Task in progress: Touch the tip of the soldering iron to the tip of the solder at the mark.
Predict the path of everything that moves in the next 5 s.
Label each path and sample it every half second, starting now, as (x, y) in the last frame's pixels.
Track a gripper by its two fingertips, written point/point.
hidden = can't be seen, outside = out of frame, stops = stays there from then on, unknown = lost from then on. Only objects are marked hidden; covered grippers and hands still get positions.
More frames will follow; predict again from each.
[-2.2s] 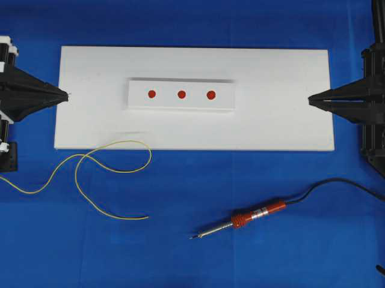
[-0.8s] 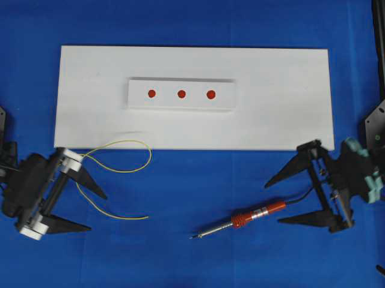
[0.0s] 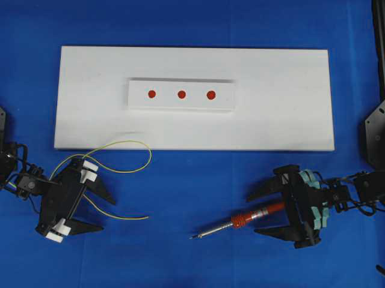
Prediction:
red-handled soldering iron: (242, 220) (241, 216) (241, 215) (246, 208) (246, 177) (240, 131) (238, 104) (238, 92) (238, 86) stops
yellow solder wire: (84, 174) (84, 173) (85, 173) (83, 173) (80, 166) (79, 151) (80, 143) (81, 139) stops
robot's left gripper: (113, 203)/(99, 232) (111, 206)/(105, 219) (111, 212)/(109, 216) (111, 216)/(109, 220) (103, 202)/(102, 206) (116, 147)/(117, 151) (125, 96)/(126, 100) (127, 93)/(128, 97) (124, 105)/(125, 108) (123, 110)/(124, 114) (123, 111)/(124, 114)
robot's right gripper: (258, 231)/(252, 199) (253, 219)/(251, 211) (250, 217)/(249, 212) (259, 208)/(258, 203) (258, 194)/(258, 189) (248, 141)/(248, 136) (247, 96)/(249, 92) (247, 93)/(248, 89) (247, 93)/(248, 89) stops

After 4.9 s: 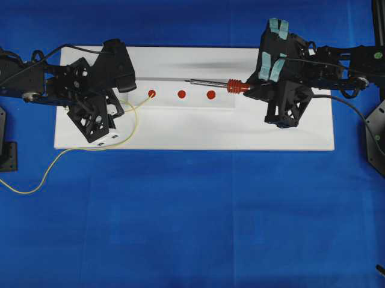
red-handled soldering iron: (238, 86) (226, 90) (214, 93) (204, 96) (204, 96) (203, 96) (203, 97) (203, 97) (203, 97) (204, 96) (209, 94)
yellow solder wire: (81, 139) (81, 139) (81, 139) (81, 139) (81, 139) (81, 139) (81, 139) (81, 139) (78, 139) (73, 138) (68, 137)
robot's left gripper: (123, 111)/(124, 114) (123, 111)/(124, 114) (122, 111)/(124, 114) (123, 111)/(124, 114) (123, 111)/(124, 114) (123, 111)/(124, 114) (122, 111)/(123, 114) (122, 111)/(123, 114) (119, 110)/(120, 113) (93, 103)/(95, 106) (90, 101)/(91, 105)
robot's right gripper: (246, 94)/(248, 89) (224, 91)/(226, 86) (213, 99)/(214, 94) (211, 102)/(213, 98) (211, 102)/(213, 98) (212, 102)/(213, 98) (211, 102)/(213, 98) (211, 102)/(213, 98) (211, 102)/(213, 98) (211, 102)/(213, 98) (215, 99)/(216, 94)

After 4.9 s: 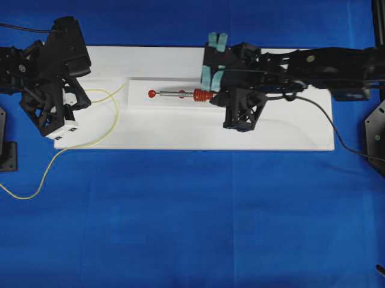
red-handled soldering iron: (204, 95) (229, 88) (243, 87) (243, 87) (243, 88) (243, 89) (238, 92) (233, 95) stops
yellow solder wire: (68, 137) (68, 137) (72, 137) (80, 136) (83, 136) (86, 136) stops
robot's left gripper: (90, 101)/(91, 105) (90, 102)/(91, 106) (108, 101)/(109, 104) (147, 109)/(148, 113) (158, 110)/(160, 113) (156, 111)/(157, 114) stops
robot's right gripper: (212, 101)/(213, 96) (247, 94)/(248, 89) (251, 94)/(252, 89) (254, 92)/(255, 88) (255, 93)/(256, 88) (255, 94)/(256, 89) (243, 99)/(244, 95) (242, 102)/(243, 98) stops

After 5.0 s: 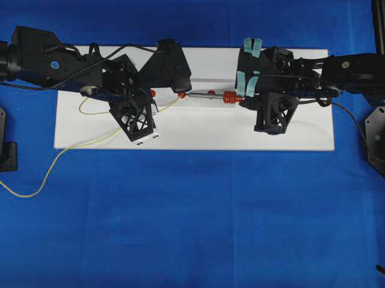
red-handled soldering iron: (233, 97) (233, 97) (233, 97) (233, 97) (233, 97) (242, 94) (259, 89) (268, 90) (275, 91) (276, 92) (269, 96)
yellow solder wire: (88, 136) (88, 136) (88, 136) (85, 136) (81, 136) (79, 136) (82, 135) (91, 134) (100, 133) (103, 134) (103, 134)
robot's left gripper: (155, 111)/(157, 114) (155, 111)/(157, 114) (155, 111)/(157, 114) (154, 110)/(155, 114) (136, 105)/(137, 109) (134, 105)/(136, 109) (133, 105)/(134, 109) (142, 104)/(143, 107) (187, 107)/(188, 111) (189, 112)/(190, 115) (187, 112)/(189, 116)
robot's right gripper: (242, 104)/(243, 99) (242, 104)/(243, 99) (242, 104)/(243, 99) (242, 104)/(243, 99) (242, 104)/(243, 99) (244, 101)/(245, 96) (279, 96)/(280, 91) (283, 98)/(284, 93) (284, 98)/(285, 93) (285, 99)/(286, 94) (280, 104)/(281, 99)

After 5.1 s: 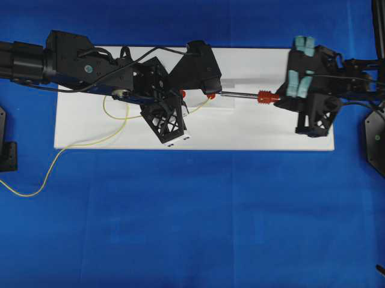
red-handled soldering iron: (268, 97) (263, 98) (263, 98) (263, 98) (263, 98) (263, 98) (263, 98) (263, 98) (266, 96) (270, 93) (274, 90)
yellow solder wire: (103, 134) (103, 134) (103, 134) (103, 133) (103, 133) (103, 133) (103, 133) (103, 133) (99, 134) (93, 134) (87, 134)
robot's left gripper: (187, 112)/(189, 115) (187, 112)/(188, 116) (187, 112)/(188, 116) (187, 110)/(188, 114) (186, 110)/(188, 114) (186, 110)/(188, 114) (187, 110)/(188, 113) (186, 110)/(187, 113) (186, 110)/(187, 113) (160, 104)/(161, 108) (153, 104)/(154, 108)

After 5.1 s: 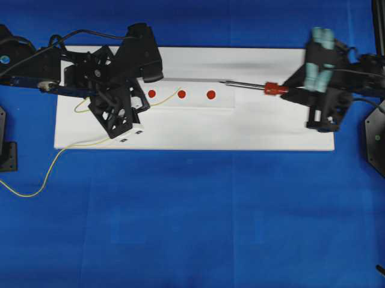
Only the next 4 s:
red-handled soldering iron: (275, 89) (292, 92) (286, 133) (269, 191) (248, 222) stops
yellow solder wire: (86, 134) (83, 137) (83, 153) (84, 176) (85, 186) (86, 183) stops
robot's left gripper: (150, 104)/(152, 108) (143, 103)/(144, 107) (136, 153)/(136, 157) (122, 219)/(121, 224) (127, 234)/(126, 238) (127, 219)/(118, 254) (113, 204)/(100, 243) (104, 137)/(95, 178) (66, 101)/(61, 141)
robot's right gripper: (285, 97)/(286, 92) (301, 95)/(302, 90) (298, 140)/(297, 134) (278, 203)/(277, 197) (259, 224)/(258, 219) (258, 239)/(252, 210) (265, 228)/(254, 186) (297, 151)/(291, 104) (306, 132)/(307, 90)

